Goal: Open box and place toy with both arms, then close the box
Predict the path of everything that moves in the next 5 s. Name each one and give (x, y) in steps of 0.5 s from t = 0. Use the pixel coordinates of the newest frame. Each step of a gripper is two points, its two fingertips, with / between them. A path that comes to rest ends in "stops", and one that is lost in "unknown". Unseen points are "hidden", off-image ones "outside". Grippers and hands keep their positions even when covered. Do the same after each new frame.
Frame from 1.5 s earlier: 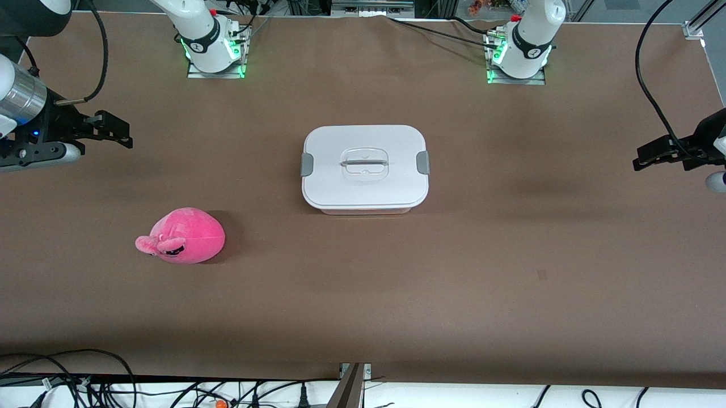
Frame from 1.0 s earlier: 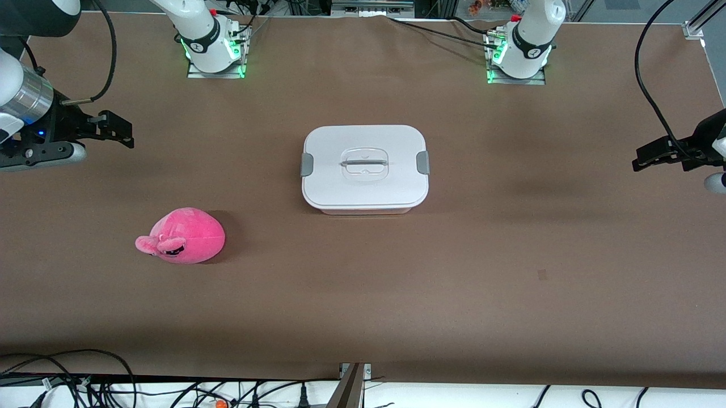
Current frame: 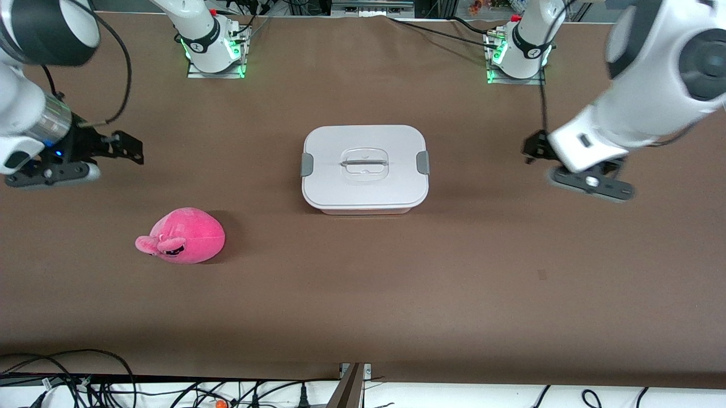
pink plush toy: (184, 236) (184, 236) (184, 236) (184, 236) (184, 236) (180, 229) (179, 222) (189, 211) (211, 202) (264, 184) (320, 156)
white box lid with grey clips: (365, 167) (365, 167) (365, 167) (365, 167) (365, 166) (365, 166) (367, 165) (376, 162) (415, 171) (510, 191) (618, 199)
robot's left gripper: (531, 160)/(574, 171) (426, 123)/(460, 145) (379, 132)/(396, 163) (364, 142)/(369, 173) (365, 147)/(368, 177) (364, 156)/(365, 165) (365, 158)/(365, 160) (372, 153)/(372, 155) (418, 162)/(419, 165) (519, 185)/(520, 187) (633, 193)/(635, 196)
robot's right gripper: (96, 166)/(139, 161) (118, 201)/(157, 196) (135, 225)/(171, 222) (147, 240)/(181, 237) (161, 240)/(179, 239) (165, 233)/(171, 233) (158, 226)/(162, 225) (169, 215)/(173, 214) (190, 207)/(193, 205) (250, 188)/(253, 185) (327, 149)/(329, 146)

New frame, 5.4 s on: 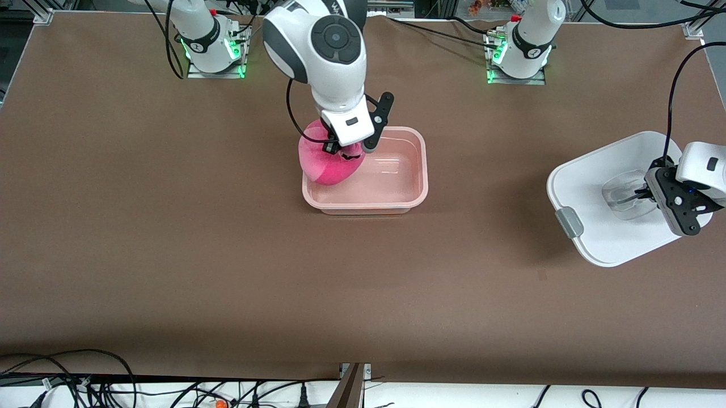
pink plush toy: (334, 153) (338, 161) (344, 169) (352, 174) (363, 177) (371, 178) (371, 178) (371, 178) hidden hidden hidden
white box lid with grey clips: (630, 198) (628, 198) (626, 198) (625, 198) (612, 199) (559, 196) (451, 176) (377, 162) (366, 162) stops
robot's left gripper: (641, 192)/(642, 195) (639, 192)/(640, 195) (637, 192)/(639, 195) (637, 192)/(638, 195) (635, 192)/(637, 195) (571, 191)/(572, 194) (454, 170)/(454, 173) (374, 153)/(373, 155) (367, 154)/(367, 156) (366, 160)/(366, 162) (366, 161)/(366, 163)
robot's right gripper: (338, 145)/(340, 141) (345, 152)/(346, 149) (352, 164)/(352, 161) (363, 180)/(366, 169) (359, 186)/(373, 159) (263, 203)/(294, 174) (167, 195)/(208, 173) (135, 162)/(179, 150) (108, 161)/(152, 153) (104, 157)/(148, 149) (82, 141)/(125, 136)

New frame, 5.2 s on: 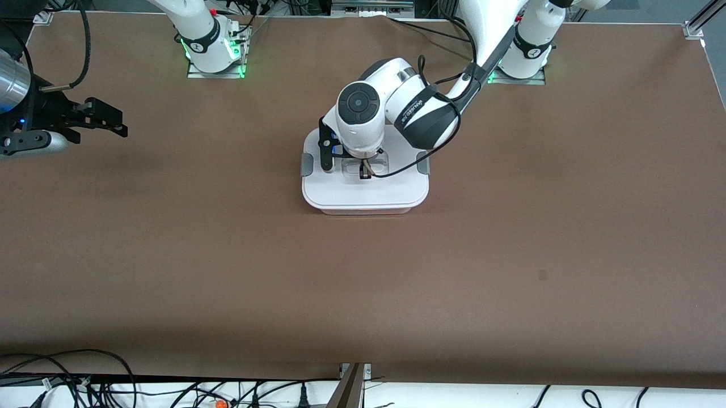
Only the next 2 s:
robot's left gripper: (365, 162)/(365, 164) (363, 159)/(364, 172) (375, 163)/(383, 197) (470, 208)/(495, 242) (624, 228)/(676, 256)
robot's right gripper: (81, 139)/(124, 133) (85, 138)/(129, 134) (84, 138)/(128, 134) (93, 140)/(138, 135) (96, 141)/(141, 135)

